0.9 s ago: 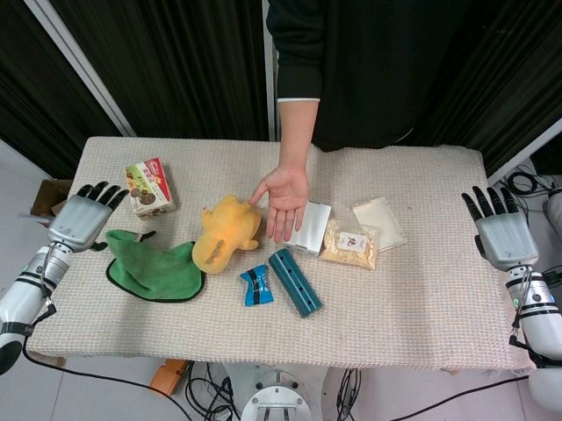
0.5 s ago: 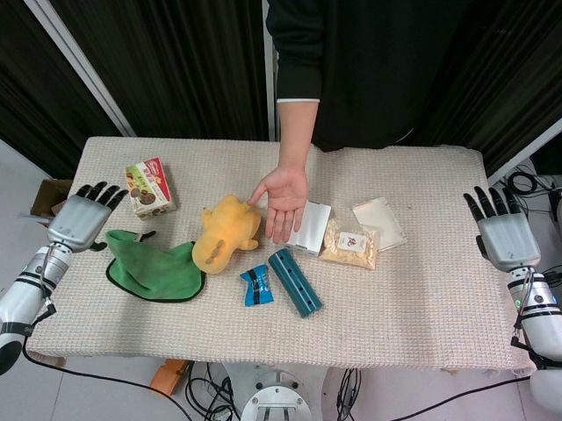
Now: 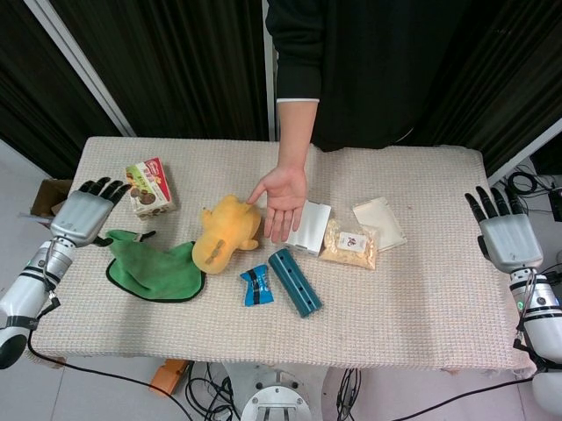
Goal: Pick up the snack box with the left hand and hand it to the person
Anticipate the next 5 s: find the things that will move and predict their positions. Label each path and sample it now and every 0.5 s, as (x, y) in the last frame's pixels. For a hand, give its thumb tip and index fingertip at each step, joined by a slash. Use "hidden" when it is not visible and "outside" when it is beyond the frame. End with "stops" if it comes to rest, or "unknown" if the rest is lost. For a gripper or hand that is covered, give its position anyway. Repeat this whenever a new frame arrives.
red, green and cream snack box: (150, 188) (150, 188) (150, 188) (150, 188) (150, 188) (159, 186) (160, 187) (161, 186) (146, 155) (193, 177) (247, 199)
left robot hand: (112, 240)/(131, 185) (125, 204)/(129, 148) (128, 203)/(127, 152) (116, 188)/(128, 151) (143, 195)/(157, 165) (163, 200)/(184, 171) (164, 200)/(184, 170) (162, 199)/(178, 168) (143, 169)/(156, 137) (188, 191)/(207, 153) (241, 213)/(267, 175)
right robot hand: (480, 236)/(466, 194) (481, 239)/(468, 195) (486, 244)/(472, 199) (481, 246)/(466, 202) (486, 248)/(472, 203) (488, 249)/(476, 204) (492, 250)/(479, 205) (492, 251)/(480, 205) (490, 247)/(479, 201) (493, 244)/(485, 198) (496, 243)/(489, 196)
person's hand: (249, 203)/(267, 237) (248, 202)/(266, 236) (246, 201)/(264, 235) (245, 200)/(263, 235) (244, 199)/(260, 234) (246, 188)/(253, 212) (251, 193)/(257, 218) (251, 196)/(259, 224) (253, 197)/(261, 226) (249, 192)/(256, 225) (248, 188)/(253, 221)

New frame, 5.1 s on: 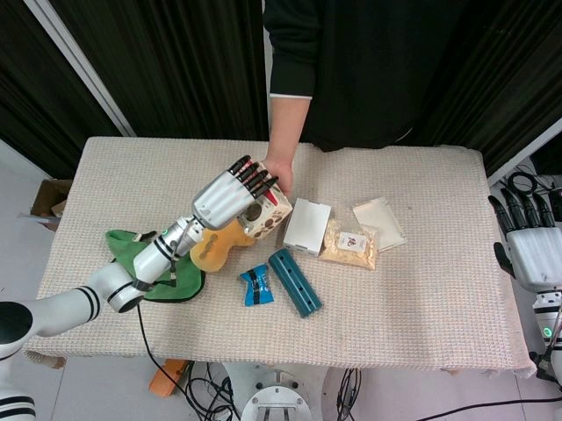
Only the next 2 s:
red, green and cream snack box: (257, 201) (263, 196) (268, 194) stops
left robot hand: (250, 216)/(278, 178) (260, 211)/(286, 175) (257, 207)/(286, 170) (201, 199)/(227, 149) (100, 256)/(105, 194)
right robot hand: (497, 243)/(490, 196) (504, 244)/(498, 196) (504, 243)/(499, 196) (507, 244)/(503, 196) outside

